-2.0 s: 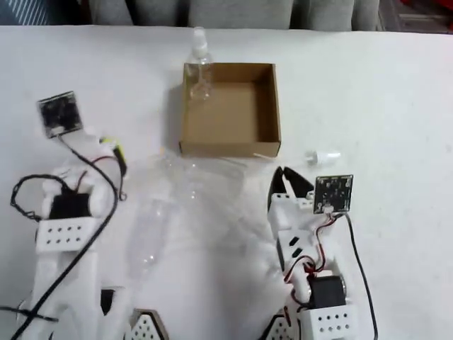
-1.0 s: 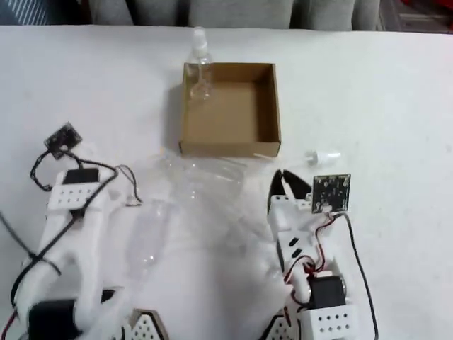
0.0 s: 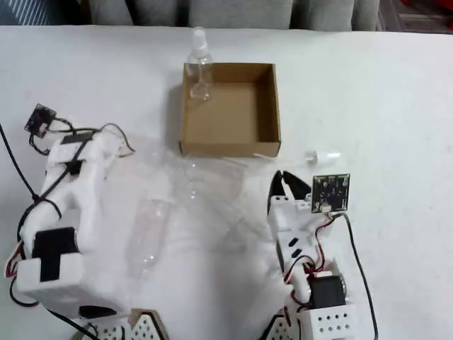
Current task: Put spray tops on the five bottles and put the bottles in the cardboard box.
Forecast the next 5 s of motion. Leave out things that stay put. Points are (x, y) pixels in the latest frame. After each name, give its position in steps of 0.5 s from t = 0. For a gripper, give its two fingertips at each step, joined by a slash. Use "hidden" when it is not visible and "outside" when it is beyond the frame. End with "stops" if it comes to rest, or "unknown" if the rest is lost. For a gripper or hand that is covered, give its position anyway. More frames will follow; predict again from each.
clear plastic bottle: (142, 153) (144, 150) (147, 145) (148, 145) (149, 145) (145, 151) (138, 157) (126, 172) (122, 189) (121, 189) (118, 188)
left gripper: (85, 154)/(96, 143) (92, 145)/(140, 119) (106, 135)/(154, 103) (109, 135)/(152, 105) (113, 136)/(150, 108) (111, 137)/(149, 119) (107, 141)/(146, 135) (101, 158)/(143, 157) (103, 173)/(143, 172) (103, 173)/(141, 172) (101, 171)/(139, 170)
right gripper: (278, 170)/(285, 171) (278, 170)/(285, 171) (278, 172)/(285, 173) (278, 172)/(285, 173) (278, 172)/(285, 173) (282, 172)/(288, 172) (294, 171)/(299, 172) (321, 173)/(327, 175) (318, 171)/(328, 173) (318, 150)/(333, 154) (318, 147)/(332, 158)

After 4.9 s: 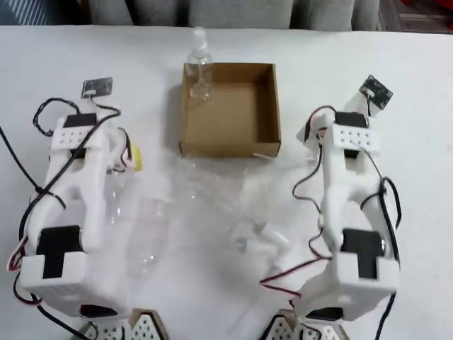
clear plastic bottle: (118, 188) (118, 188) (117, 189) (116, 190) (132, 180) (154, 167) (170, 160) (170, 169) (169, 173) stops
white spray top with tube: (311, 159) (314, 158) (329, 152) (344, 146) (343, 124) (339, 98) (322, 78) (282, 94) (277, 114) (260, 99) (222, 71)
left gripper: (101, 171)/(139, 170) (101, 171)/(139, 170) (100, 172)/(138, 171) (99, 173)/(137, 172) (120, 161)/(157, 164) (145, 145)/(182, 153) (166, 133)/(203, 146) (169, 141)/(205, 154) (169, 146)/(203, 159) (168, 147)/(203, 161) (170, 149)/(203, 163)
right gripper: (317, 147)/(333, 156) (320, 147)/(328, 164) (334, 142)/(342, 157) (349, 136)/(356, 149) (343, 115)/(354, 125) (331, 90)/(349, 96) (309, 72)/(331, 75) (269, 93)/(291, 90) (264, 112)/(287, 108) (246, 94)/(270, 90) (206, 67)/(235, 59)

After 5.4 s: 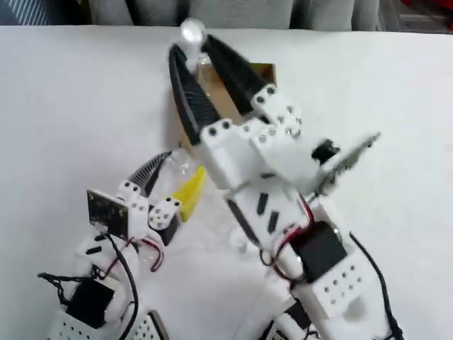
white spray top with tube: (192, 48) (199, 92) (185, 120) (180, 124) (194, 107) (203, 94) (204, 100) (204, 105) (204, 106) (209, 110) (213, 117)
right gripper: (174, 45)/(206, 35) (193, 86)/(224, 74) (175, 120)/(206, 104) (169, 123)/(197, 108) (187, 106)/(218, 95) (200, 89)/(233, 83) (202, 95)/(234, 89) (202, 101)/(234, 95) (203, 102)/(236, 96) (207, 106)/(241, 99) (212, 114)/(245, 107)

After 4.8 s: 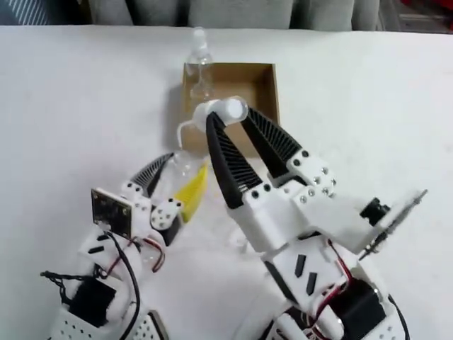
white spray top with tube: (214, 116) (213, 119) (214, 120) (217, 121) (216, 124) (206, 132) (197, 144) (188, 155) (188, 154) (187, 155) (183, 158)
right gripper: (212, 113)/(246, 106) (212, 116)/(243, 109) (212, 118)/(245, 110) (216, 119)/(249, 112) (215, 120)/(247, 114) (202, 128)/(232, 118) (189, 142)/(219, 126) (176, 156)/(205, 133) (197, 145)/(216, 130) (219, 129)/(226, 127) (209, 130)/(215, 128)

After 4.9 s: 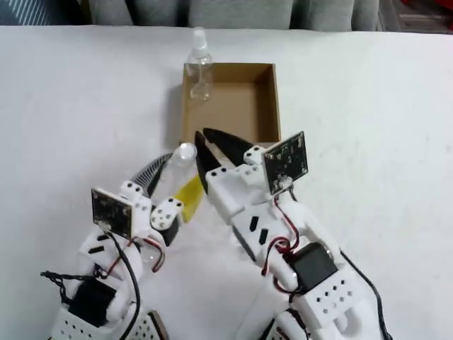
clear plastic bottle: (174, 178) (174, 178) (174, 169) (162, 120) (179, 93) (184, 92) (191, 93) (196, 92) (197, 91) (196, 94) (197, 100)
white spray top with tube: (183, 158) (184, 157) (175, 150) (159, 91) (174, 61) (183, 66) (192, 71) (199, 71) (200, 69) (199, 72) (199, 78)
left gripper: (173, 152)/(206, 166) (173, 152)/(207, 166) (168, 132)/(206, 144) (148, 91)/(193, 91) (165, 65)/(204, 65) (174, 67)/(207, 67) (183, 68)/(212, 69) (189, 69)/(216, 71) (189, 69)/(216, 71) (188, 72)/(216, 76) (189, 76)/(225, 82)
right gripper: (197, 131)/(204, 128) (256, 125)/(261, 126) (297, 178)/(306, 180) (314, 197)/(322, 199) stops

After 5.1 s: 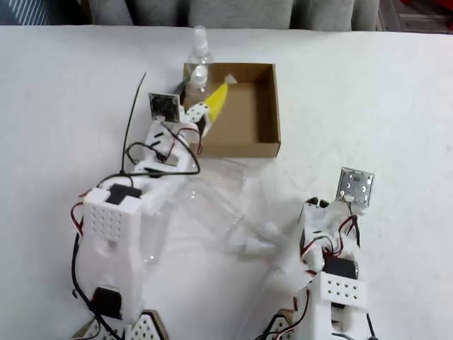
clear plastic bottle: (149, 237) (149, 237) (149, 237) (149, 237) (149, 237) (149, 237) (144, 235) (137, 232) (116, 221) (91, 208) (76, 177)
left gripper: (189, 76)/(227, 83) (182, 76)/(220, 81) (176, 99)/(216, 105) (156, 139)/(201, 143) (148, 178)/(192, 188) (147, 217)/(187, 238) (132, 229)/(171, 247) (113, 233)/(152, 245) (88, 237)/(126, 246) (62, 240)/(98, 249) (32, 209)/(65, 205)

